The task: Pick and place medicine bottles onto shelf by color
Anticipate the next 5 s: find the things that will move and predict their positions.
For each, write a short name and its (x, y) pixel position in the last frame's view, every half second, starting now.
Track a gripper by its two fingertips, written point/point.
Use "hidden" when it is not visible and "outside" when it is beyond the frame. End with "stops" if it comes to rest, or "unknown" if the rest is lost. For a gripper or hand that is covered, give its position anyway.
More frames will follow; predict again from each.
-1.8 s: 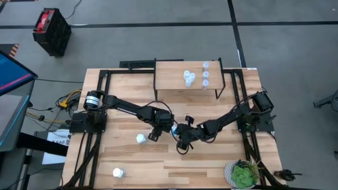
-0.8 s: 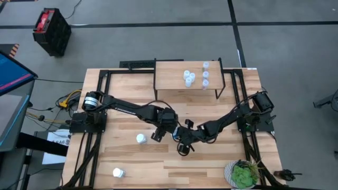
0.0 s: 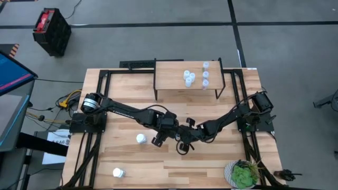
robot's left gripper: (171, 130)/(168, 136) (173, 127)/(169, 134) (161, 122)/(159, 129) (164, 125)/(163, 132) (164, 130)/(164, 136) (169, 128)/(172, 134) (171, 128)/(174, 134) (168, 122)/(171, 128) (167, 114)/(170, 120) (163, 124)/(165, 131) (169, 121)/(172, 132)
robot's right gripper: (177, 135)/(178, 131) (178, 135)/(179, 131) (185, 134)/(186, 131) (188, 131)/(189, 128) (197, 128)/(198, 125) (204, 130)/(205, 126) (205, 126)/(206, 123) stops

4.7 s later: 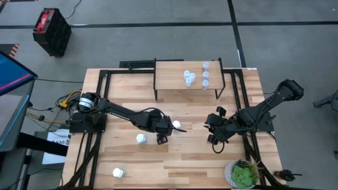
white bottle with blue label: (176, 126) hidden hidden hidden hidden (166, 65) (166, 68) (168, 70) stops
robot's left gripper: (163, 123)/(166, 131) (171, 122)/(173, 132) (177, 120)/(179, 130) (178, 120)/(178, 124) (177, 81)/(176, 87) (167, 62)/(167, 66) (168, 65)/(168, 70) (169, 68)/(169, 74) (170, 64)/(169, 73) (168, 62)/(167, 72) (147, 89)/(145, 98)

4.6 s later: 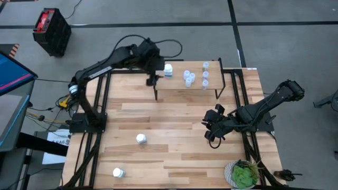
white bottle with blue label: (142, 139) (142, 139) (142, 139) (142, 139) (142, 139) hidden hidden hidden (167, 85) (168, 84) (169, 82)
robot's left gripper: (165, 66)/(164, 76) (143, 95)/(141, 103) (131, 119)/(130, 127) (129, 131)/(129, 139) (132, 134)/(133, 145) (139, 136)/(141, 147) (143, 131)/(144, 142) (146, 133)/(147, 137) (165, 102)/(165, 106) (166, 68)/(167, 72) (169, 78)/(170, 82)

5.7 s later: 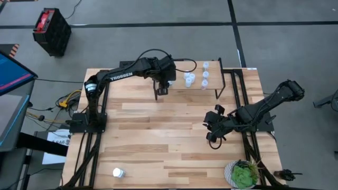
robot's left gripper: (169, 79)/(169, 84) (169, 78)/(169, 85) (171, 75)/(170, 83) (176, 72)/(175, 80) (166, 86)/(163, 95) (161, 92)/(158, 99) (166, 87)/(164, 95) (167, 78)/(166, 86) stops

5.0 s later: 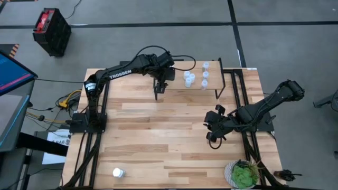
white bottle with blue label: (119, 173) (119, 173) (119, 173) (119, 173) (119, 173) hidden (119, 173) hidden hidden (127, 165) hidden
robot's left gripper: (169, 77)/(168, 85) (169, 84)/(167, 92) (153, 100)/(152, 109) (150, 125)/(148, 134) (139, 147)/(138, 157) (123, 164)/(126, 173) (105, 173)/(109, 182) (113, 170)/(117, 178) (136, 154)/(139, 161) (146, 160)/(147, 169) (124, 178)/(127, 187)

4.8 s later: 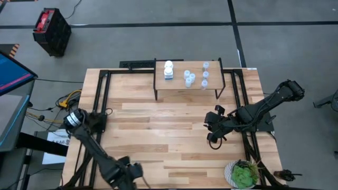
white bottle with blue label: hidden (127, 165) hidden hidden hidden hidden (163, 144) (164, 144) (168, 140) (170, 135) (172, 132)
robot's left gripper: (133, 175)/(135, 184) (116, 169)/(120, 176) (126, 164)/(127, 164) (145, 150)/(145, 150) (156, 141)/(156, 141) (149, 150)/(149, 150) (155, 157)/(155, 157) (166, 163)/(166, 163) (170, 151)/(170, 151) (173, 143)/(173, 143) (174, 144)/(174, 144)

